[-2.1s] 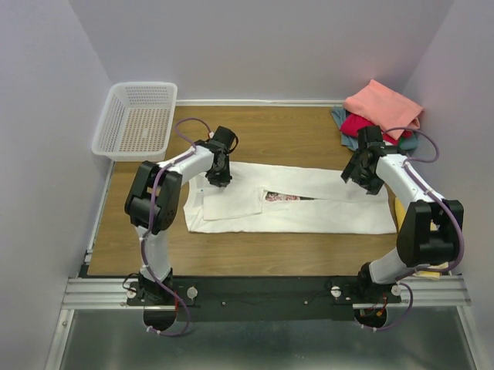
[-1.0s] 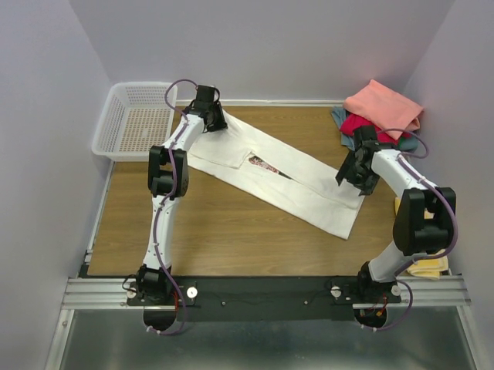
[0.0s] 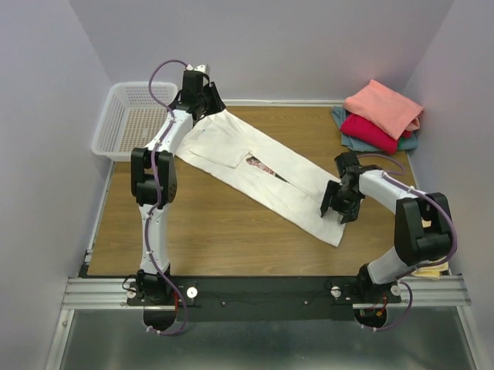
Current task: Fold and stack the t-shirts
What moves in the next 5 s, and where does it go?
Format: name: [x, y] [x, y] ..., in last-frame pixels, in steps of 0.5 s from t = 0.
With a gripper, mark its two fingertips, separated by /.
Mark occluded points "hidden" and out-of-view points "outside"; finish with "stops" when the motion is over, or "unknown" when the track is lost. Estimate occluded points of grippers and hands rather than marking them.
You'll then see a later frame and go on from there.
white t-shirt: [267, 175] [264, 183] [262, 188] [262, 188] [263, 187] [268, 183] [268, 185] [266, 194] [266, 194] [267, 194] [268, 190]
robot's left gripper: [219, 108]/[223, 106] [219, 116]/[224, 115] [222, 135]/[227, 134] [224, 149]/[227, 148] [226, 147]/[229, 146] [237, 133]/[240, 132] [245, 119]/[247, 118] [240, 109]/[242, 109] [243, 133]/[245, 133] [228, 155]/[230, 155] [234, 148]/[235, 148]
robot's right gripper: [322, 215]/[340, 222] [302, 237]/[320, 242] [293, 239]/[312, 244] [290, 210]/[310, 215] [286, 199]/[307, 202] [287, 210]/[307, 210] [288, 226]/[307, 223] [279, 245]/[298, 244] [262, 232]/[280, 231] [269, 228]/[288, 227] [271, 224]/[290, 223]

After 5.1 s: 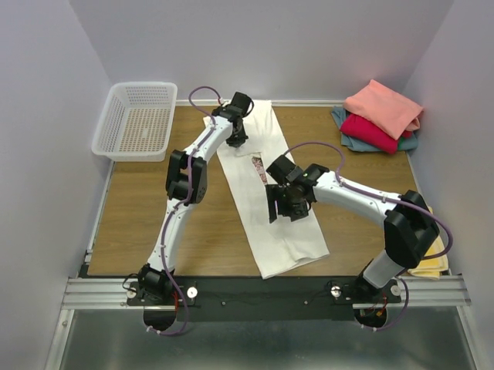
white t-shirt: [268, 190] [267, 187] [266, 187] [261, 188] [256, 188] stops
robot's left gripper: [235, 146]/[237, 145] [242, 124]/[244, 123] [246, 117]/[248, 116] [241, 104]/[242, 103] [221, 126]/[225, 126] [219, 185]/[227, 183] [211, 232]/[217, 231] [218, 263]/[223, 262] [219, 267]/[223, 266] stops
robot's right gripper: [271, 221]/[290, 220] [281, 230]/[300, 227] [280, 243]/[299, 237] [258, 248]/[275, 244] [260, 228]/[278, 224] [282, 224]/[302, 221] [288, 237]/[307, 237] [282, 248]/[301, 247] [280, 251]/[299, 250] [279, 252]/[299, 250] [278, 256]/[296, 254]

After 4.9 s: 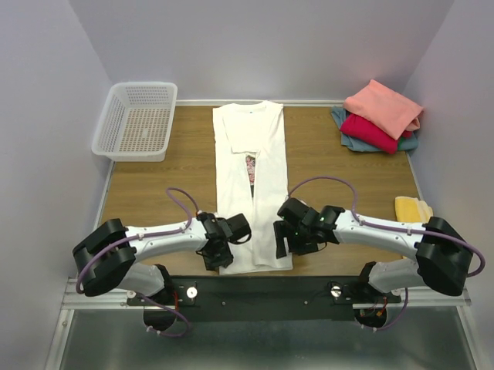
white t-shirt: [252, 188] [254, 189] [255, 189] [255, 190] [255, 190] [252, 176] [252, 165] [252, 158] [251, 154] stops
robot's left gripper: [216, 269]/[225, 266] [221, 270]/[227, 268] [225, 271]/[229, 269] [229, 273]/[230, 273] [228, 268]/[228, 268] [223, 239]/[223, 239] [224, 196]/[224, 196] [224, 165]/[224, 165] [220, 155]/[220, 155] [218, 139]/[218, 139] [215, 144]/[215, 144]
robot's right gripper: [278, 255]/[297, 253] [285, 266]/[297, 264] [286, 264]/[297, 263] [292, 262]/[292, 262] [293, 258]/[293, 258] [287, 233]/[287, 233] [289, 199]/[289, 199] [286, 172]/[286, 172] [280, 156]/[280, 156] [277, 135]/[292, 136] [282, 151]/[297, 152]

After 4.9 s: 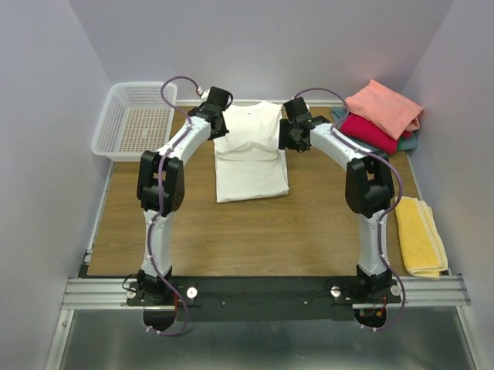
white t-shirt: [251, 152] [251, 152] [251, 151] [251, 151] [251, 151] [251, 151] [251, 151] [251, 151] [251, 151] [251, 156] [254, 166]
robot's left gripper: [217, 136]/[217, 136] [218, 163]/[218, 163] [228, 159]/[228, 159] [228, 133]/[228, 133] [217, 154]/[217, 154] [216, 182]/[217, 182] [218, 185]/[220, 185] [214, 190]/[221, 189] [217, 196]/[223, 195] [222, 197]/[222, 197] [216, 207]/[216, 207]
robot's right gripper: [282, 148]/[296, 149] [269, 161]/[284, 161] [262, 163]/[276, 163] [268, 135]/[283, 135] [289, 152]/[304, 153] [287, 186]/[302, 187] [278, 184]/[293, 186] [278, 187]/[291, 189] [278, 189]/[288, 191] [281, 193]/[281, 193] [282, 209]/[282, 209]

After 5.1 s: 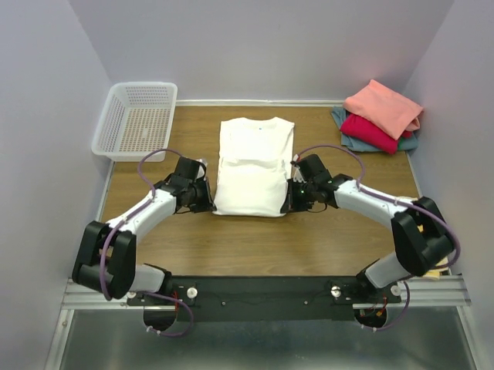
white t-shirt: [254, 167] [258, 183] [260, 178] [262, 174] [265, 170] [262, 160] stops
robot's left gripper: [216, 208]/[216, 208] [219, 212]/[219, 212] [217, 202]/[217, 202] [221, 173]/[221, 173] [234, 152]/[234, 152] [228, 134]/[228, 134] [214, 139]/[220, 138] [207, 130]/[213, 129] [219, 146]/[224, 146] [216, 151]/[221, 150] [206, 141]/[211, 140]
robot's right gripper: [282, 210]/[282, 210] [286, 224]/[286, 224] [297, 209]/[297, 209] [301, 186]/[301, 186] [308, 165]/[308, 165] [300, 140]/[300, 140] [294, 137]/[303, 139] [303, 121]/[319, 125] [294, 146]/[314, 150] [285, 156]/[304, 161] [282, 159]/[299, 164]

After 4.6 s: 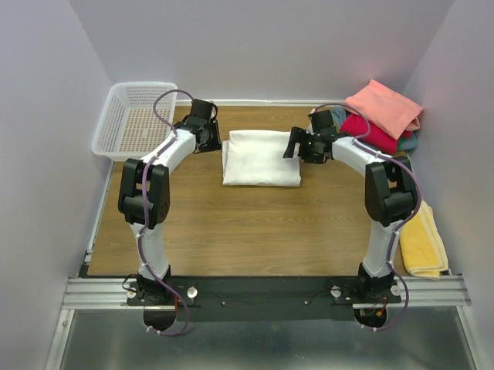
white t-shirt: [262, 158] [259, 158] [257, 158] [253, 159] [267, 151] [304, 127] [335, 108] [365, 99] [373, 99] [382, 100] [384, 100]
robot's left gripper: [215, 149]/[220, 148] [205, 140]/[210, 139] [198, 136]/[203, 135] [194, 135]/[200, 134] [194, 135]/[199, 134] [194, 135]/[200, 134] [195, 129]/[200, 127] [199, 131]/[204, 130] [201, 132]/[206, 131] [204, 130]/[208, 129] [207, 132]/[212, 132]
robot's right gripper: [284, 157]/[303, 161] [282, 159]/[298, 163] [273, 158]/[281, 162] [276, 165]/[276, 165] [290, 155]/[290, 155] [326, 120]/[326, 120] [353, 103]/[353, 103] [389, 96]/[389, 96] [415, 89]/[415, 89] [406, 101]/[423, 108] [390, 77]/[409, 84]

